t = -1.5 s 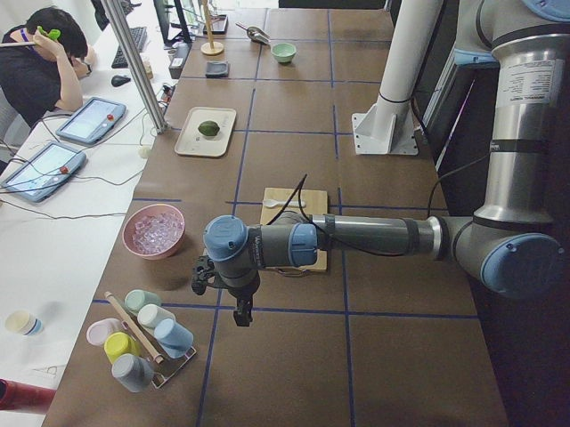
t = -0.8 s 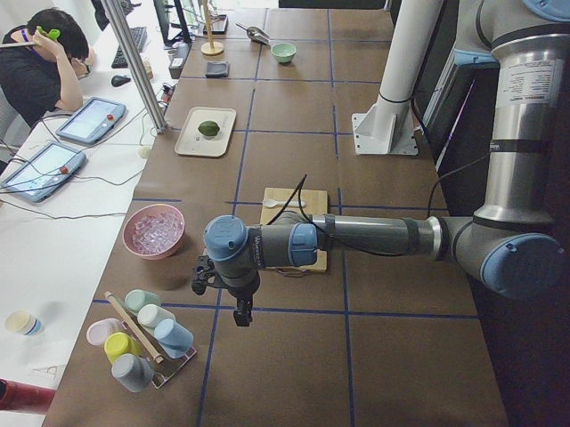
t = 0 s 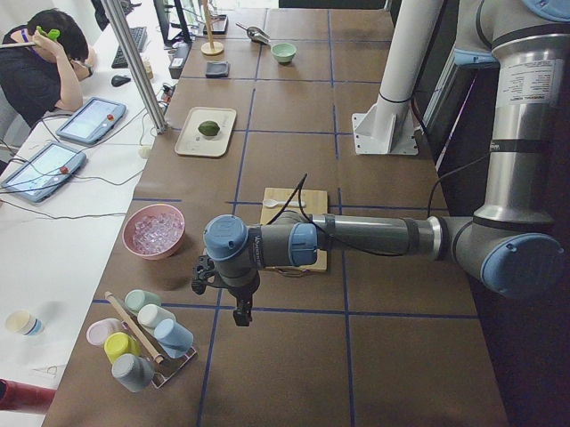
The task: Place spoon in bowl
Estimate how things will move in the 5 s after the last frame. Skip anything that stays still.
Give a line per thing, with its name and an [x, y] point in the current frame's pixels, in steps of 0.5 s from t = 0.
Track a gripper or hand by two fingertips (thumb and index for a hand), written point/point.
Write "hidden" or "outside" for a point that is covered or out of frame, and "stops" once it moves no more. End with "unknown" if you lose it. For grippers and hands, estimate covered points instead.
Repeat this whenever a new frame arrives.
green bowl: [283, 52] [283, 52] [283, 52] [283, 52] [283, 52] [283, 52] [282, 50] [281, 60] [279, 71] [278, 82] [280, 96]
right gripper: outside outside outside [278, 29]/[279, 26] [281, 39]/[282, 35] [283, 49]/[284, 45] [283, 46]/[283, 43] [282, 54]/[283, 52] [281, 65]/[282, 62] [281, 75]/[282, 73] [283, 89]/[283, 86]

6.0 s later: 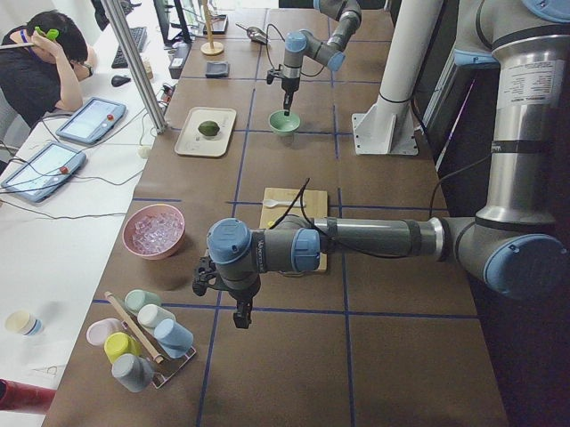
left gripper: [241, 328]/[243, 324] [235, 312]/[237, 308] [230, 296]/[232, 291] [251, 260]/[253, 256] [272, 225]/[274, 221] [283, 209]/[285, 204] [285, 209]/[287, 204] [287, 210]/[288, 205] [287, 211]/[288, 205] [288, 207]/[289, 202] [289, 201]/[290, 197]
right gripper: [287, 116]/[287, 112] [280, 104]/[280, 100] [273, 92]/[274, 88] [270, 73]/[271, 69] [267, 54]/[268, 50] [265, 44]/[266, 40] stops
hand on the right: [75, 65]/[71, 61] [75, 65]/[71, 61] [75, 65]/[71, 61] [72, 59]/[68, 57] [69, 54]/[64, 52] [66, 45]/[60, 43] [62, 32]/[56, 30] [57, 23]/[50, 21] [51, 24]/[43, 23] stops

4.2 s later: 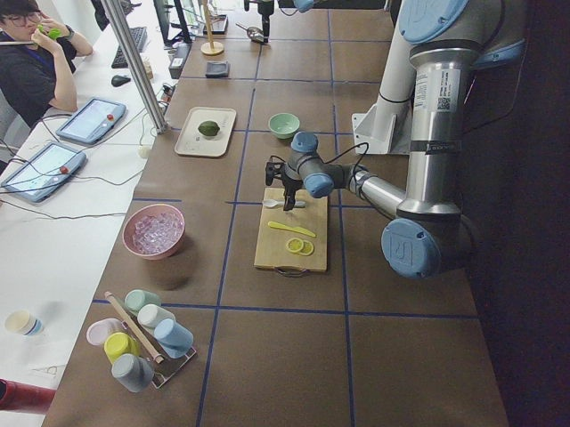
white spoon: [282, 204] [284, 199] [285, 195] [289, 165] [293, 130] [291, 123] [289, 115] [290, 119] [291, 125] hidden [291, 125]
left gripper: [288, 211]/[289, 206] [288, 204]/[289, 200] [289, 198]/[290, 194] [294, 167]/[294, 164] [299, 131]/[298, 127] [297, 123]/[296, 119] [295, 115]/[294, 112] [293, 121]/[292, 117] [288, 134]/[287, 129] [272, 169]/[273, 165] [258, 216]/[258, 212]
right gripper: [265, 43]/[266, 39] [266, 42]/[267, 39] [266, 42]/[267, 38] [268, 33]/[269, 29] [270, 22]/[271, 18] [273, 17]/[274, 14] [276, 12]/[277, 10] [278, 11]/[279, 8] [279, 11]/[280, 8] outside outside

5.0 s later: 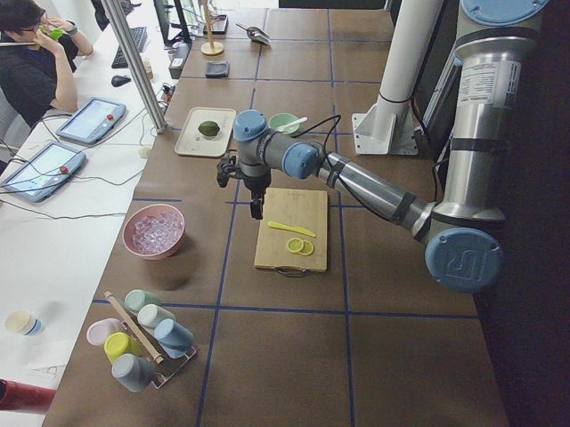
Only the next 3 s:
left gripper: [256, 220]/[257, 215] [248, 262]/[250, 257] [240, 304]/[242, 299] [238, 327]/[240, 323] [243, 330]/[245, 326] stops
hand on the right: [51, 23]/[44, 20] [53, 20]/[48, 15] [56, 17]/[51, 10] [56, 14]/[52, 6] [53, 12]/[48, 4] stops

